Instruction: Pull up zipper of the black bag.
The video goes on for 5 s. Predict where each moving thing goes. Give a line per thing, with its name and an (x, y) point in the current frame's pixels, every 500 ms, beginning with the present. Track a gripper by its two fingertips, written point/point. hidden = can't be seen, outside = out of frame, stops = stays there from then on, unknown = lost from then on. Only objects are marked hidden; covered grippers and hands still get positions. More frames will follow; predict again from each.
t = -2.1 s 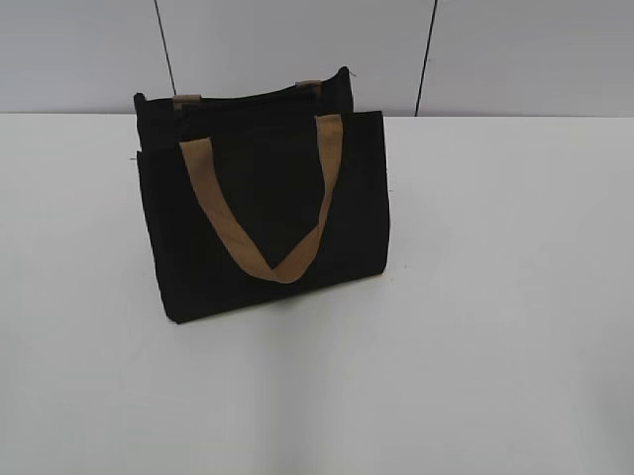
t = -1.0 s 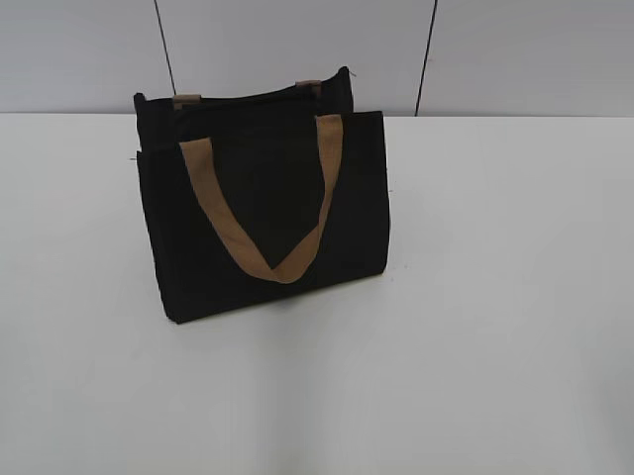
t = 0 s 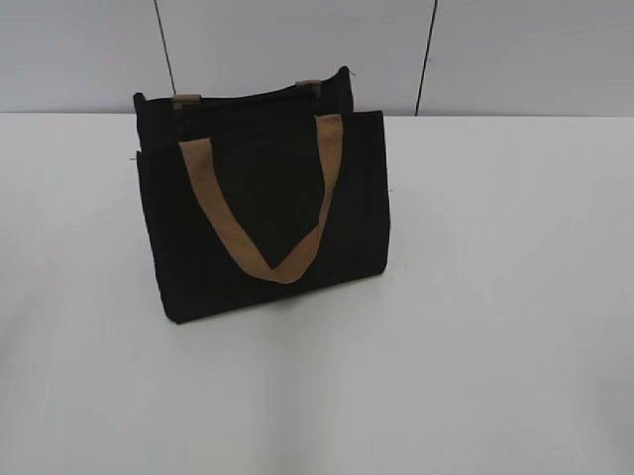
metal zipper pull with ring: hidden hidden hidden hidden hidden hidden hidden hidden (128, 134) (137, 119) (144, 117)
robot's left gripper: outside outside/(18, 174) (25, 162)/(52, 178) (87, 186)/(105, 204) (154, 234)/(165, 258) (156, 214)/(168, 238) (167, 212)/(176, 234) (167, 226)/(167, 228) (126, 167)/(127, 168) (88, 91)/(89, 93) (77, 76)/(78, 78)
robot's right gripper: outside outside outside outside outside outside outside outside outside outside (513, 119)/(553, 93)

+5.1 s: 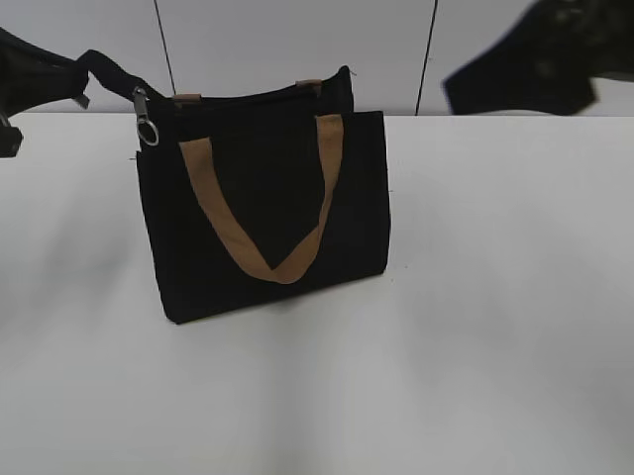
metal zipper pull with ring: (145, 117) (145, 117) (145, 117) hidden hidden hidden (172, 92) (224, 91) (279, 96) (337, 89) (329, 95)
robot's left gripper: (77, 77)/(79, 79) (78, 78)/(79, 80) (76, 78)/(78, 80) (77, 77)/(78, 79) (80, 71)/(82, 73) (75, 73)/(76, 75) (71, 85)/(72, 87) (66, 115)/(67, 118) (54, 131)/(55, 133) (57, 138)/(58, 140) (50, 108)/(77, 132)
robot's right gripper: (448, 107)/(487, 81) (178, 84)/(208, 64) (129, 142)/(156, 124) (127, 144)/(152, 129) (125, 134)/(147, 122) (145, 125)/(145, 125) (202, 100)/(202, 100) (253, 101)/(253, 101) (311, 100)/(311, 100) (369, 97)/(369, 97) (383, 52)/(414, 32)

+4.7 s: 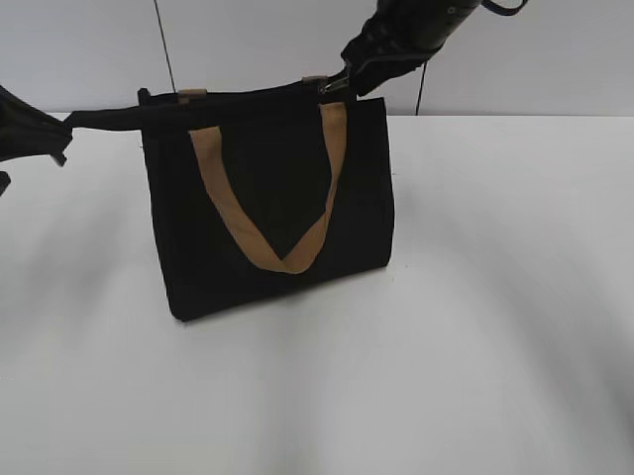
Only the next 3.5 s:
metal zipper pull with ring: (338, 83) (324, 102) stops
robot's left gripper: (59, 136)/(60, 138) (37, 111)/(82, 129) outside outside outside stops
robot's right gripper: (372, 87)/(372, 87) (402, 45)/(437, 17) outside outside outside outside stops

